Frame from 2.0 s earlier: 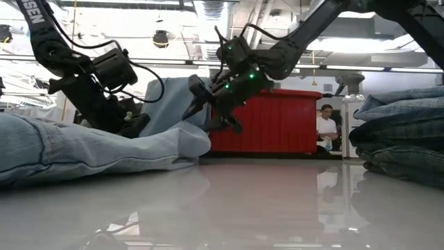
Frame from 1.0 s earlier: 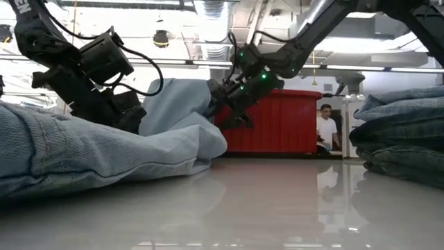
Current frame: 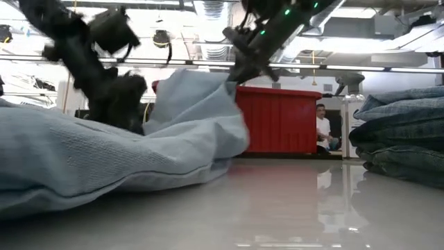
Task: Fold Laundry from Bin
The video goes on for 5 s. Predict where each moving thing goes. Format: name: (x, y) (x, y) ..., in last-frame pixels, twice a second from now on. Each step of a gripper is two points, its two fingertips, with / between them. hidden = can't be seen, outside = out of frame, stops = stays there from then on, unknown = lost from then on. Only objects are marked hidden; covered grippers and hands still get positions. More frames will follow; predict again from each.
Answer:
light blue jeans: (125, 144) (142, 147) (153, 147) (155, 146) (157, 144) (159, 144) (160, 144) (160, 144) stops
robot's left gripper: (132, 151)/(141, 143) (133, 61)/(139, 37) (40, 151)/(34, 136) outside outside outside outside outside outside outside outside
robot's right gripper: (225, 88)/(226, 89) (241, 106)/(242, 106) (258, 118)/(260, 119) (301, 141)/(302, 141) (328, 81)/(341, 88) (300, 94)/(306, 95) (288, 141)/(288, 141) (308, 161)/(308, 161) (279, 143)/(279, 143) (307, 166)/(307, 166) (339, 144)/(339, 144)

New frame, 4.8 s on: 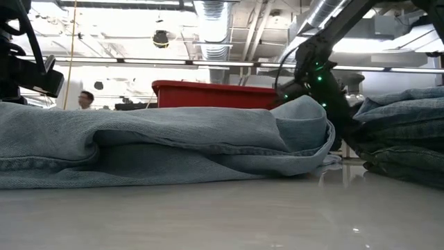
light blue jeans: (163, 143) (163, 143) (166, 143) (167, 143) (167, 143) (166, 143) (165, 142) (165, 142) (171, 142) stops
robot's right gripper: (358, 156)/(358, 155) (306, 146)/(306, 146) (338, 165)/(338, 165) (391, 150)/(392, 150) (330, 109)/(330, 110) (328, 138)/(326, 136) (314, 137)/(307, 134) (322, 149)/(317, 149) (336, 105)/(336, 105) (354, 66)/(354, 66) (329, 128)/(331, 127)

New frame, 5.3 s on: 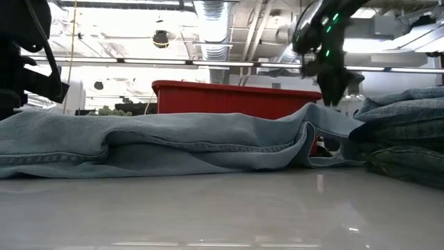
robot's left gripper: outside outside outside outside outside outside outside outside outside (63, 94)/(63, 94) (94, 75)/(94, 75)
robot's right gripper: (326, 112)/(334, 112) (366, 118)/(388, 118) (359, 147)/(384, 150) (307, 123)/(322, 132) (354, 136)/(371, 137) (362, 143)/(380, 144) (364, 167)/(379, 166) (372, 140)/(373, 140) (441, 114)/(443, 113) (399, 82)/(425, 75) (327, 30)/(319, 50)

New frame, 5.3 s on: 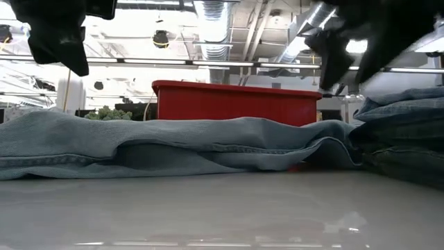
light blue jeans: (180, 146) (180, 146) (180, 145) (180, 148) (180, 149) (185, 139) (190, 129) (196, 119) (186, 143) (172, 142) (170, 144)
robot's left gripper: (86, 73)/(86, 73) (59, 67)/(59, 66) (52, 62)/(52, 62) (51, 68)/(51, 68) (53, 69)/(53, 69) (30, 90)/(30, 90) outside outside outside outside outside
robot's right gripper: (348, 88)/(316, 95) (273, 155)/(262, 151) (259, 142)/(254, 136) (261, 167)/(254, 157) (263, 190)/(258, 175) (271, 162)/(271, 161) (323, 129)/(322, 130) (369, 85)/(367, 86) (436, 34)/(374, 66) (263, 106)/(261, 107) (257, 175)/(257, 175)

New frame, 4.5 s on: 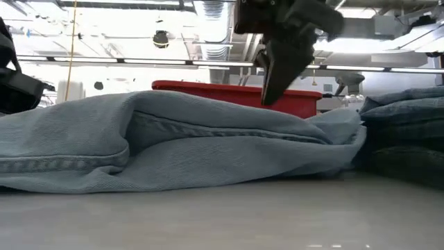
light blue jeans: (172, 142) (170, 144) (168, 146) (173, 146) (175, 147) (175, 147) (175, 147) (176, 146) (180, 144) (185, 139) (184, 131)
robot's right gripper: (263, 106)/(261, 107) (257, 175)/(257, 175) (284, 102)/(284, 102) (368, 124)/(384, 125) (386, 134)/(407, 130) (407, 152)/(429, 145) (406, 167)/(419, 163) (405, 138)/(407, 137) (400, 82)/(400, 82) (332, 29)/(332, 29) outside

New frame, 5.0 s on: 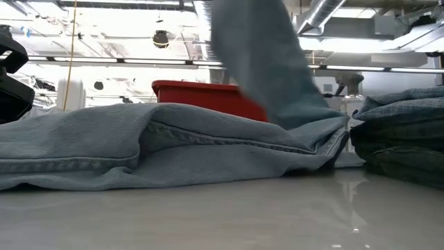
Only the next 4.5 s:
light blue jeans: (184, 131) (174, 129) (164, 128) (164, 136) (161, 135) (165, 138) (166, 139) (167, 140) (170, 137) (173, 135)
robot's left gripper: outside outside outside outside (7, 23)/(7, 22) (109, 34)/(109, 34) (161, 105)/(161, 105) (169, 149)/(169, 149) (165, 157)/(165, 157) (210, 75)/(210, 75)
robot's right gripper: outside outside (107, 16)/(111, 21) outside (308, 46)/(299, 49) (289, 80)/(279, 82) (293, 93)/(281, 94) (297, 106)/(296, 106) (301, 83)/(301, 83) (299, 79)/(298, 79)

